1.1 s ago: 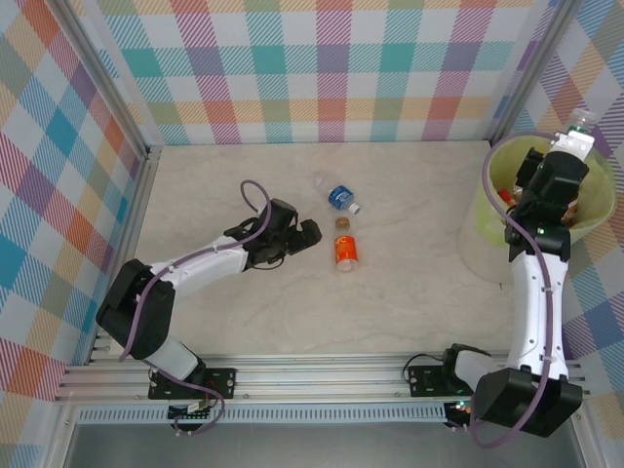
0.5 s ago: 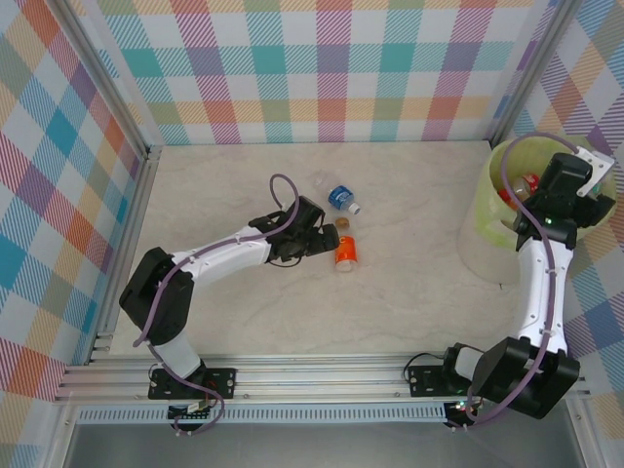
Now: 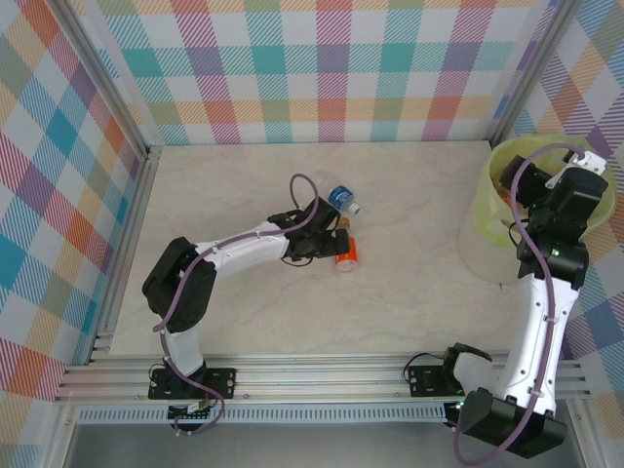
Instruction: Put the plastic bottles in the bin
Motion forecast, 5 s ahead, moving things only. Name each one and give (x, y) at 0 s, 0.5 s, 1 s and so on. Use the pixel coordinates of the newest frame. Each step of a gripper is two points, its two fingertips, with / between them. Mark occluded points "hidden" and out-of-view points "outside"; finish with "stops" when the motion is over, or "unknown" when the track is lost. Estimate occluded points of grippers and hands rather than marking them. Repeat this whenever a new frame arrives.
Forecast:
orange-label plastic bottle: (345, 246) (347, 245) (354, 243) (367, 235) (383, 223) (521, 164) (509, 181) (507, 188) (507, 190) (507, 190) hidden
blue-label clear bottle: (335, 193) (335, 193) (335, 193) (335, 193) (335, 193) (335, 193) (335, 193) (335, 193) (335, 193) (332, 197) (359, 185)
robot's left gripper: (308, 251)/(341, 246) (328, 262)/(355, 264) (337, 265)/(354, 269) (356, 252)/(370, 258) (353, 247)/(378, 257) (333, 248)/(360, 256) (310, 243)/(340, 245) (269, 245)/(300, 235) (237, 260)/(266, 243) (233, 261)/(261, 243) (232, 263)/(260, 245)
robot's right gripper: (523, 162)/(564, 185) (416, 176)/(445, 187) (385, 199)/(408, 216) (361, 210)/(377, 225) (382, 193)/(393, 199) (531, 136)/(550, 147) (513, 138)/(544, 157) (434, 116)/(470, 122) (336, 179)/(364, 171) (317, 196)/(342, 185) (327, 203)/(343, 196)

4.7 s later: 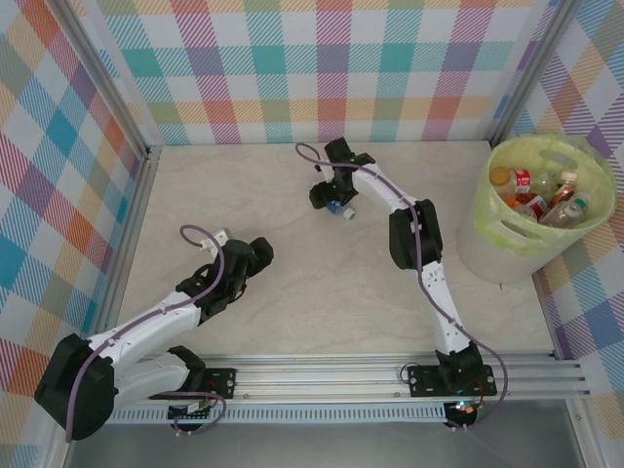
blue-label clear bottle: (331, 200) (379, 175) (427, 149) (461, 157) (498, 166) (529, 171) (531, 167) hidden hidden (555, 191) (555, 191)
robot's left gripper: (233, 262)/(261, 245) (232, 264)/(259, 246) (236, 268)/(264, 250) (239, 269)/(267, 251) (239, 269)/(267, 251) (239, 269)/(267, 251) (243, 269)/(270, 251) (240, 267)/(268, 249) (219, 254)/(247, 235) (157, 244)/(190, 223) (172, 250)/(204, 237)
robot's right gripper: (317, 203)/(338, 195) (332, 187)/(350, 181) (405, 139)/(426, 137) (463, 154)/(484, 160) (488, 147)/(510, 157) (537, 165)/(561, 176) (528, 156)/(551, 166) (530, 155)/(569, 175) (493, 139)/(537, 151) (390, 205)/(420, 199) (388, 237)/(417, 231)

